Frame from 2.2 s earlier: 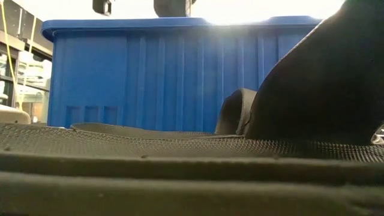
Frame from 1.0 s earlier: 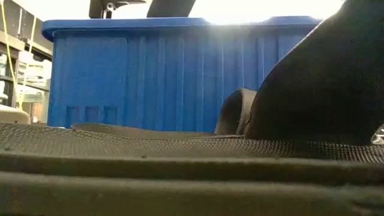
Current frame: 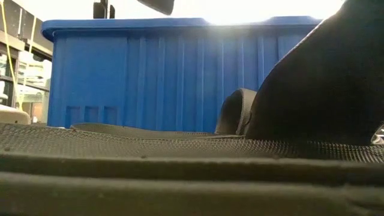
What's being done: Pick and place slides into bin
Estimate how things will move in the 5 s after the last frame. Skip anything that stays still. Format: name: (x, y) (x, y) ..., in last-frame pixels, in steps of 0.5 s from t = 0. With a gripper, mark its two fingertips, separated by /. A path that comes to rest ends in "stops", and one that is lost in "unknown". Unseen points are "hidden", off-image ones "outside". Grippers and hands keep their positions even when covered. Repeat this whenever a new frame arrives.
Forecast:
black slide sandal: (147, 0) (130, 0) (117, 0) hidden hidden hidden hidden hidden hidden (149, 15) hidden
left gripper: (99, 28)/(112, 29) (85, 28)/(99, 29) (75, 28)/(89, 27) (80, 21)/(92, 18) (82, 17)/(94, 11) (82, 16)/(94, 11) (82, 17)/(94, 12) (78, 18)/(90, 13) (67, 18)/(78, 14) (59, 18)/(69, 13) (55, 15)/(64, 9)
right gripper: outside outside outside outside (183, 19)/(190, 22) (177, 22)/(184, 23) (177, 19)/(183, 21) (171, 16)/(179, 18) (154, 12)/(165, 12) (146, 16)/(159, 16) (152, 33)/(165, 34)

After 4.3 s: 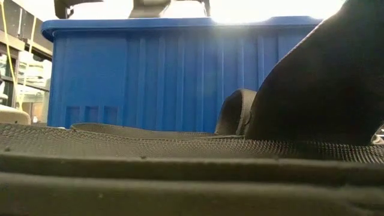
left gripper: (61, 19)/(71, 14) (56, 16)/(66, 11) (52, 13)/(62, 7) (48, 11)/(57, 4) stops
right gripper: (144, 9)/(157, 9) (150, 26)/(163, 27) (156, 43)/(168, 45) (162, 60)/(174, 63) (173, 69)/(188, 72) (185, 78)/(202, 81) (190, 81)/(213, 84) (187, 77)/(214, 80) (167, 53)/(194, 56) (165, 27)/(192, 30) outside

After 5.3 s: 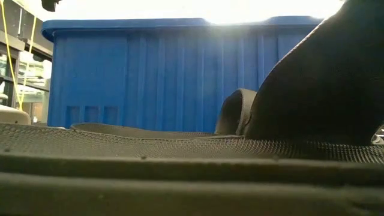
black slide sandal: (228, 153) (228, 153) (228, 153) (228, 153) (228, 153) (227, 150) (224, 134) (221, 118) (219, 108) hidden hidden
left gripper: (49, 10)/(58, 3) (52, 5)/(59, 2) (54, 1)/(59, 1) (54, 1)/(59, 1) (54, 1)/(59, 1) (54, 2)/(59, 2) (53, 2)/(59, 2) (53, 3)/(59, 3) (53, 3)/(59, 3) outside outside

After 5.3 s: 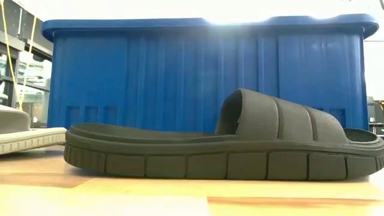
black slide sandal: hidden hidden hidden (108, 0) (108, 0) (103, 0) (96, 0) (99, 0) hidden hidden hidden

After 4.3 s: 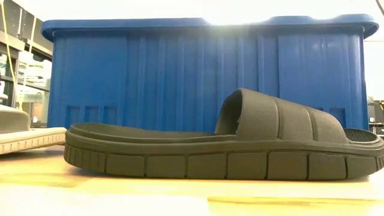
black slide sandal: hidden hidden hidden (120, 0) (165, 0) hidden hidden hidden hidden hidden hidden
right gripper: outside outside outside outside outside outside outside (206, 43)/(215, 45) (200, 62)/(209, 64) (199, 71)/(208, 73) (204, 78)/(213, 80)

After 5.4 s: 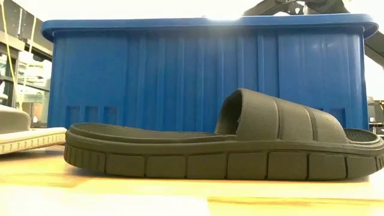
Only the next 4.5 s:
right gripper: (210, 84)/(219, 86) (210, 84)/(219, 86) (210, 84)/(219, 86) (210, 85)/(219, 87) (210, 87)/(219, 88) (211, 87)/(220, 89) (221, 89)/(232, 91) (225, 90)/(237, 92) stops

